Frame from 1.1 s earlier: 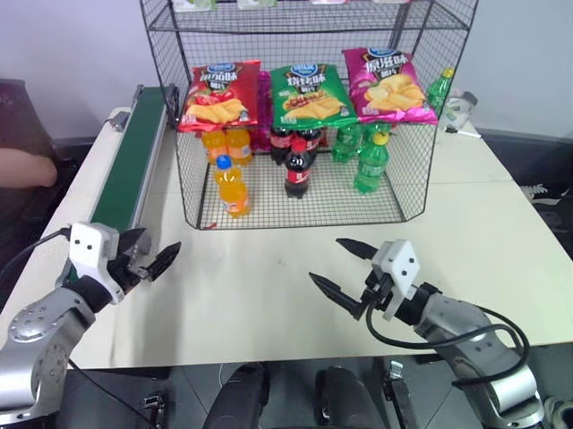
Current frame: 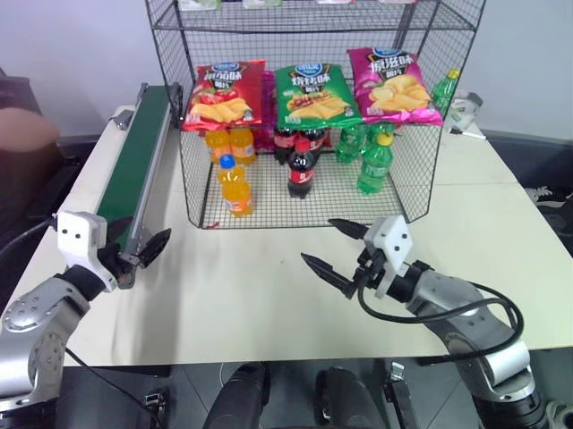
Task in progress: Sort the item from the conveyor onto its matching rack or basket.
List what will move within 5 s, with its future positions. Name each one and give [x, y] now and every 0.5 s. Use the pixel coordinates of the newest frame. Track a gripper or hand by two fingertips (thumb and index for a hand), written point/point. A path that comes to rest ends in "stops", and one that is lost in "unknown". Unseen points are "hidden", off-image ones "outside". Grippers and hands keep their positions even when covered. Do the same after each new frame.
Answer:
orange soda bottle with blue cap: [233, 187] [233, 186] [226, 185] [143, 159] [139, 140] [134, 120] [129, 108] [118, 126] [108, 147] [97, 170] [84, 196]
left gripper: [133, 216]/[171, 228] [126, 215]/[165, 225] [125, 212]/[165, 221] [125, 215]/[166, 223] [92, 218]/[144, 221] [59, 220]/[123, 218] [32, 221]/[107, 216] [31, 218]/[114, 212] [31, 216]/[113, 210] [30, 217]/[112, 211] [34, 213]/[100, 205]
right gripper: [301, 253]/[328, 220] [294, 252]/[323, 220] [295, 251]/[323, 219] [308, 254]/[337, 223] [302, 252]/[330, 220] [296, 249]/[323, 217] [291, 248]/[317, 215] [285, 251]/[311, 217] [280, 252]/[307, 218] stops
human hand: outside [162, 156]/[191, 168] [206, 160]/[223, 171] [107, 114]/[133, 114] [76, 100]/[90, 103] [45, 86]/[46, 92] [20, 75]/[11, 84] outside outside outside outside

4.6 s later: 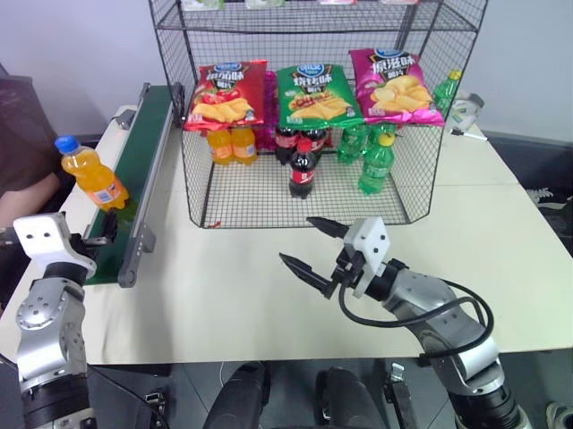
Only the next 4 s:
orange soda bottle with blue cap: [93, 176] [81, 201] [92, 199] [158, 180] [221, 188] [231, 185] [234, 186] [233, 186] [229, 189]
left gripper: [30, 218]/[112, 211] [36, 211]/[97, 203] [56, 192]/[108, 183] [127, 172]/[175, 168] [200, 177]/[235, 178] [212, 174]/[243, 175] [203, 171]/[242, 175] [191, 174]/[226, 183] [165, 198]/[199, 215]
right gripper: [278, 253]/[305, 218] [278, 252]/[305, 217] [278, 251]/[305, 216] [287, 250]/[315, 217] [301, 247]/[331, 218] [309, 242]/[341, 213] [309, 242]/[341, 213] [306, 245]/[338, 214] [304, 248]/[335, 216]

